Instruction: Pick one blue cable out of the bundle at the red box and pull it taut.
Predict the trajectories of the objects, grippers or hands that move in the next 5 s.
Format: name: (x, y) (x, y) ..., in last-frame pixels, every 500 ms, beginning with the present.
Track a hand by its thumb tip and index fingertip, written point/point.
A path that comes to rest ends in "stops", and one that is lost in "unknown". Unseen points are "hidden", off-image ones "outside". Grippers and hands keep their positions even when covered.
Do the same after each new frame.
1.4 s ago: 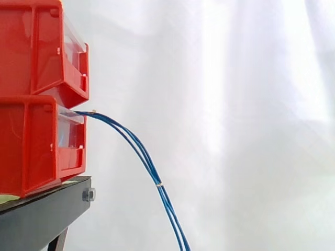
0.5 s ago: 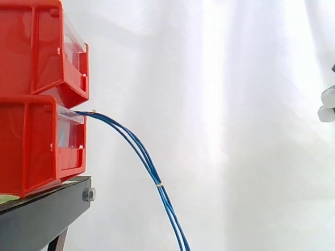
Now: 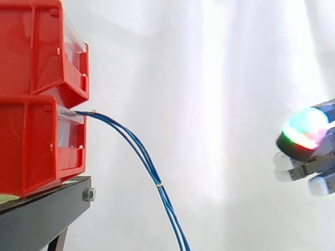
five-fingered robot hand: (334, 76)/(294, 133) (300, 92)/(252, 145) (264, 107)/(210, 158) (227, 137)/(167, 186) (218, 179)/(153, 221) (186, 187)/(135, 230) (179, 184)/(135, 224) (173, 182)/(136, 217) (169, 183)/(136, 214) (167, 189)/(142, 212) (168, 183)/(143, 206)

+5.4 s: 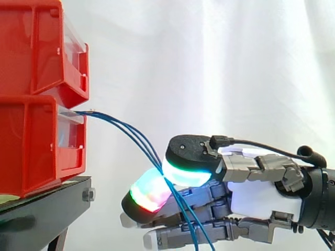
blue cable bundle: (154, 159) (155, 159) (171, 159) (186, 158) (201, 158) (202, 158) (203, 147) (206, 147) (207, 147) stops
five-fingered robot hand: (169, 169)/(146, 192) (170, 169)/(146, 191) (192, 172)/(171, 195) (215, 174)/(195, 200) (237, 177)/(220, 204) (238, 177)/(222, 204) (241, 162)/(215, 187) (240, 167)/(220, 187) (239, 162)/(221, 186) (237, 156)/(221, 185) (247, 161)/(222, 184)

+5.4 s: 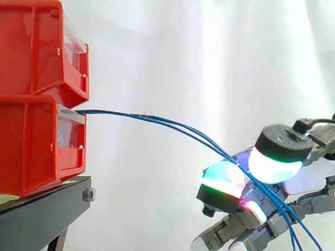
blue cable bundle: (209, 143) (210, 145) (211, 141) (211, 138) (212, 138) (212, 138) (211, 137) stops
five-fingered robot hand: (256, 167)/(223, 183) (237, 157)/(224, 183) (255, 172)/(223, 178) (230, 139)/(221, 173) (228, 138)/(219, 169) (230, 139)/(219, 168) (234, 141)/(219, 168) (241, 141)/(217, 167) (244, 141)/(216, 166) (230, 139)/(217, 166) (234, 143)/(215, 166)

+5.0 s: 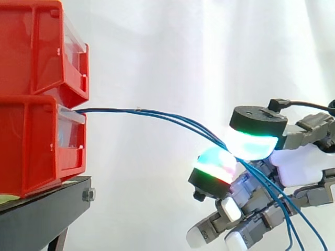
blue cable bundle: (210, 136) (209, 130) (209, 130) (209, 131) (209, 130) (209, 130) (209, 130) (208, 129) stops
five-fingered robot hand: (234, 143)/(215, 166) (238, 144)/(212, 159) (236, 141)/(211, 158) (226, 132)/(211, 158) (228, 133)/(210, 157) (228, 133)/(210, 157) (230, 136)/(210, 157) (238, 142)/(209, 156) (226, 131)/(208, 155) (231, 135)/(207, 152) (237, 137)/(207, 152)

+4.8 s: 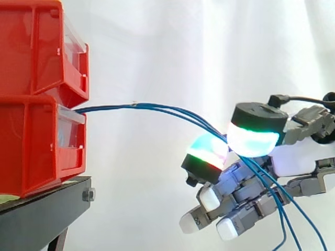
five-fingered robot hand: (236, 140)/(207, 152) (239, 132)/(207, 152) (230, 132)/(207, 152) (228, 131)/(209, 152) (231, 130)/(208, 150) (235, 129)/(205, 147) (238, 129)/(202, 145) (228, 129)/(202, 146) (226, 127)/(202, 148) (226, 120)/(203, 150) (225, 111)/(204, 152)

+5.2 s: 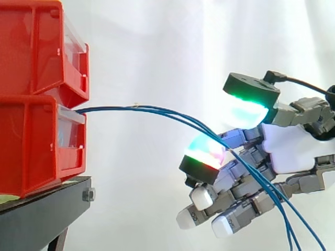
blue cable bundle: (208, 131) (208, 127) (207, 123) (206, 122) (205, 120) (205, 125) (204, 129) (205, 131) (206, 132) stops
five-fingered robot hand: (225, 108)/(205, 153) (228, 123)/(206, 151) (230, 135)/(206, 148) (228, 133)/(205, 147) (227, 131)/(204, 145) (218, 120)/(201, 147) (210, 109)/(199, 149) (216, 105)/(200, 151) (229, 108)/(203, 153) (227, 120)/(206, 155) (225, 132)/(208, 156)

